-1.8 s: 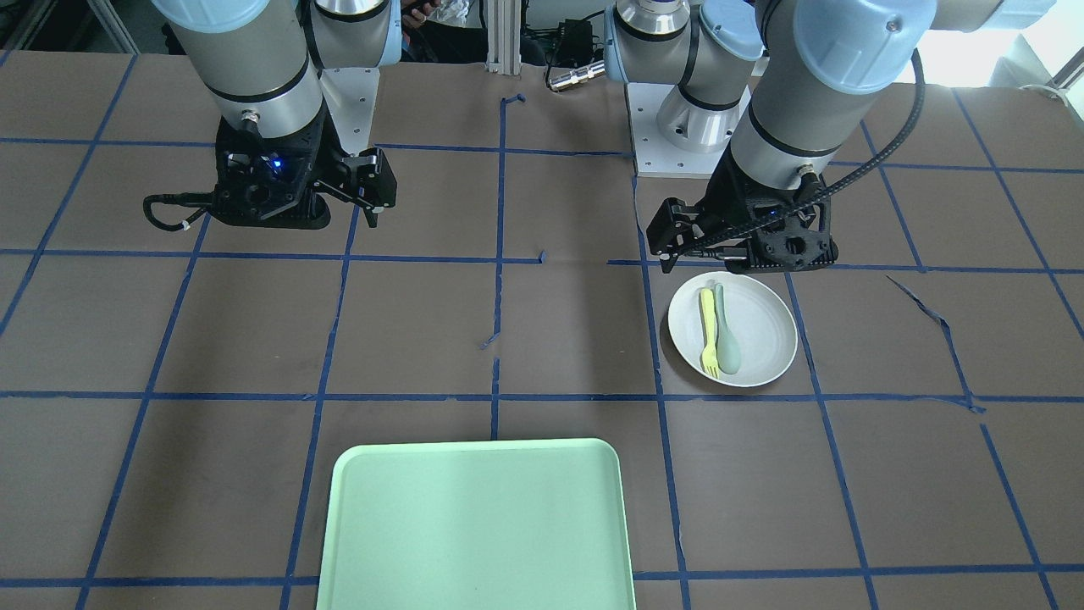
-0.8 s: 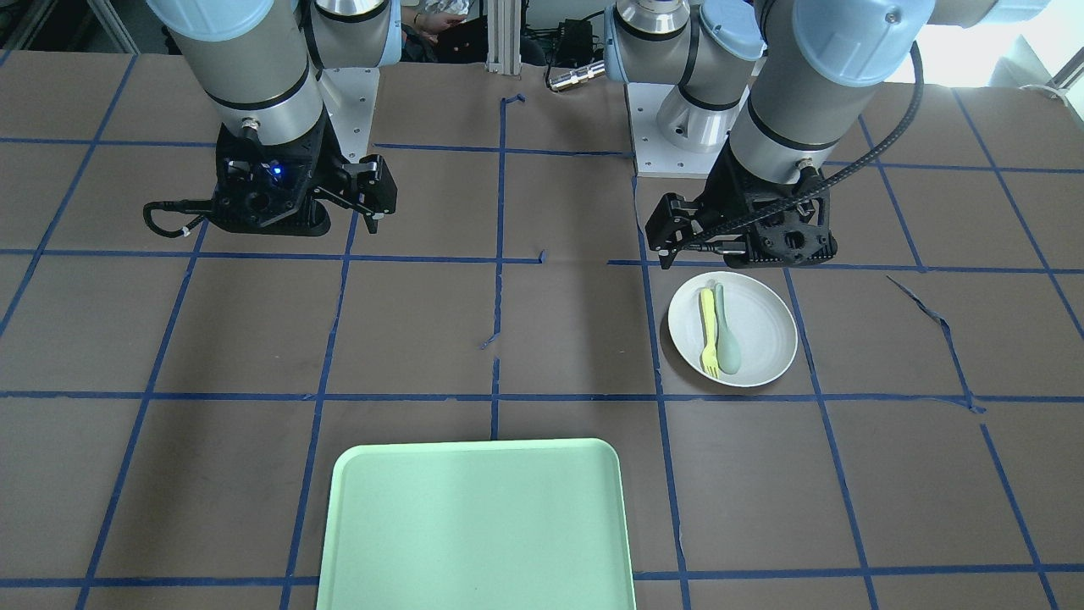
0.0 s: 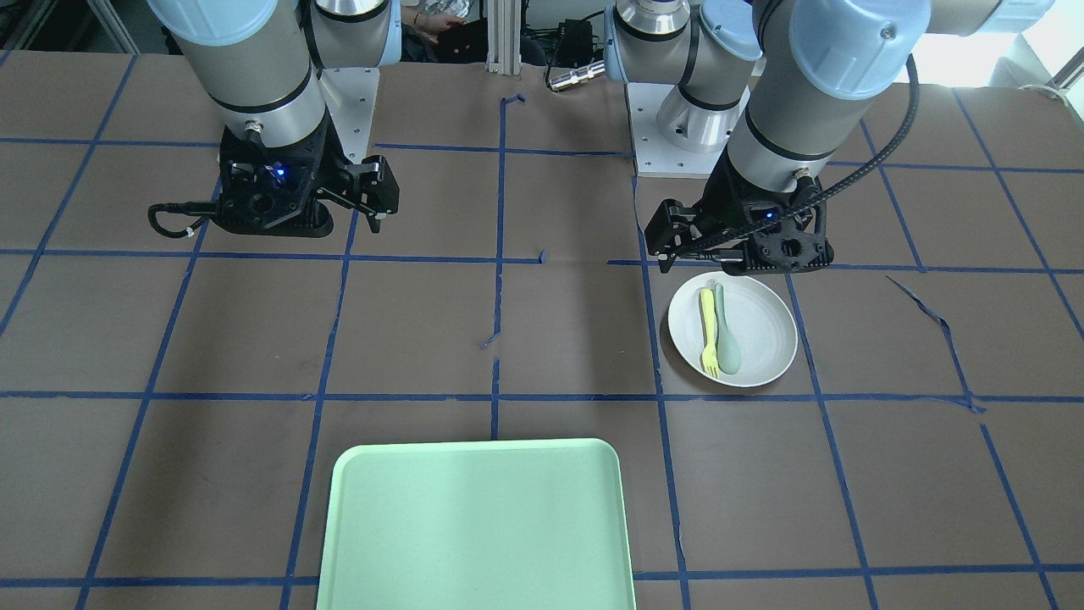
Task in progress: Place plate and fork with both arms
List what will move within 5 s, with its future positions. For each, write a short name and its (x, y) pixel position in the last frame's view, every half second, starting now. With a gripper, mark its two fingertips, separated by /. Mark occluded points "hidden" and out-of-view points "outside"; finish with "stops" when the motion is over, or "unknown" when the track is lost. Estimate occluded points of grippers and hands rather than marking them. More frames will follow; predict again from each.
white round plate: (732, 329) (732, 329) (732, 329) (732, 329) (732, 329) (732, 329) (733, 331) (740, 342) (689, 397) (593, 485) (535, 522)
yellow plastic fork: (708, 332) (708, 332) (708, 332) (708, 332) (708, 332) (708, 332) (709, 334) (712, 343) (660, 400) (567, 492) (510, 530)
pale green spoon: (725, 332) (725, 332) (725, 332) (725, 332) (725, 332) (725, 332) (726, 334) (732, 342) (683, 394) (590, 479) (535, 516)
robot's left gripper: (739, 263)/(664, 268) (737, 265)/(663, 270) (768, 273)/(697, 280) (832, 314)/(771, 318) (819, 323)/(770, 319) (806, 322)/(766, 316) (787, 321)/(773, 319) (798, 332)/(796, 332) (785, 360)/(783, 360) (674, 448)/(672, 449) (578, 507)/(575, 507)
robot's right gripper: (375, 227)/(293, 224) (375, 227)/(293, 224) (374, 232)/(293, 229) (378, 242)/(298, 239) (380, 247)/(302, 244) (381, 247)/(304, 244) (380, 248)/(304, 245) stops

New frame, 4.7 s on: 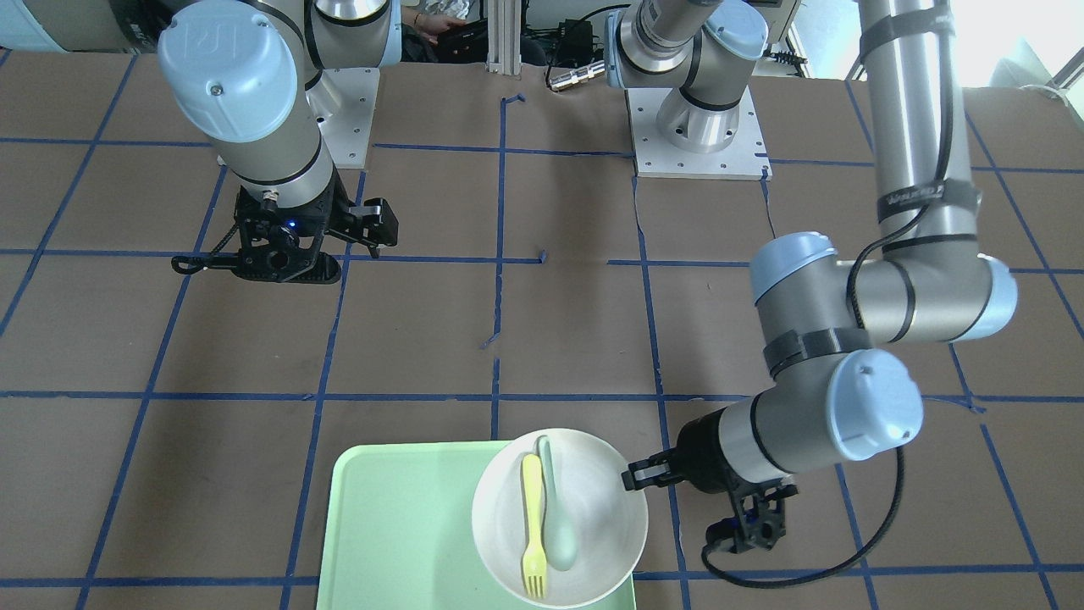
white round plate: (559, 517) (521, 524) (484, 532) stops
yellow plastic fork: (534, 525) (497, 533) (461, 541) (454, 542) (454, 542) (454, 542) (454, 542) (453, 543) (447, 546) (441, 549) (434, 552)
pale green spoon: (557, 510) (523, 520) (488, 530) (481, 532) stops
robot's left gripper: (631, 479)/(628, 480) (559, 508)/(557, 509) (549, 510)/(545, 511) (597, 508)/(550, 512) (730, 417)/(657, 414) (825, 338)/(750, 335) (817, 324)/(745, 320) stops
robot's right gripper: (374, 252)/(297, 249) (374, 253)/(298, 249) (374, 255)/(298, 251) (378, 323)/(299, 319) (395, 448)/(325, 437) (449, 502)/(387, 492) (463, 509)/(423, 504) (468, 522)/(434, 517) (469, 524)/(435, 520) (457, 522)/(445, 521) (452, 520)/(446, 519)

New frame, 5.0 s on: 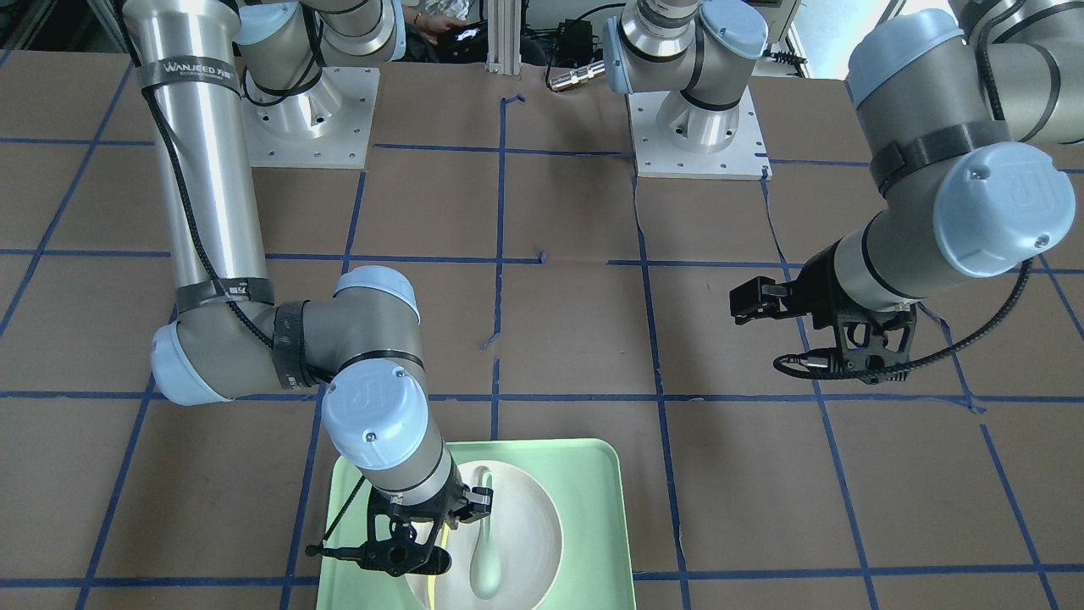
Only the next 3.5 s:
yellow plastic fork: (435, 552) (419, 548) (403, 544) (391, 541) stops
robot's left gripper: (811, 320)/(739, 317) (818, 319)/(747, 316) (818, 318)/(746, 315) (816, 317)/(744, 314) (820, 307)/(746, 305) (802, 309)/(729, 317) (732, 305)/(658, 312) (741, 259)/(663, 260)
robot's right gripper: (453, 521)/(446, 520) (418, 515)/(411, 515) (379, 515)/(373, 516) (385, 514)/(359, 517) (358, 433)/(281, 439) (342, 309)/(255, 314) (345, 268)/(257, 271) (352, 273)/(266, 275)

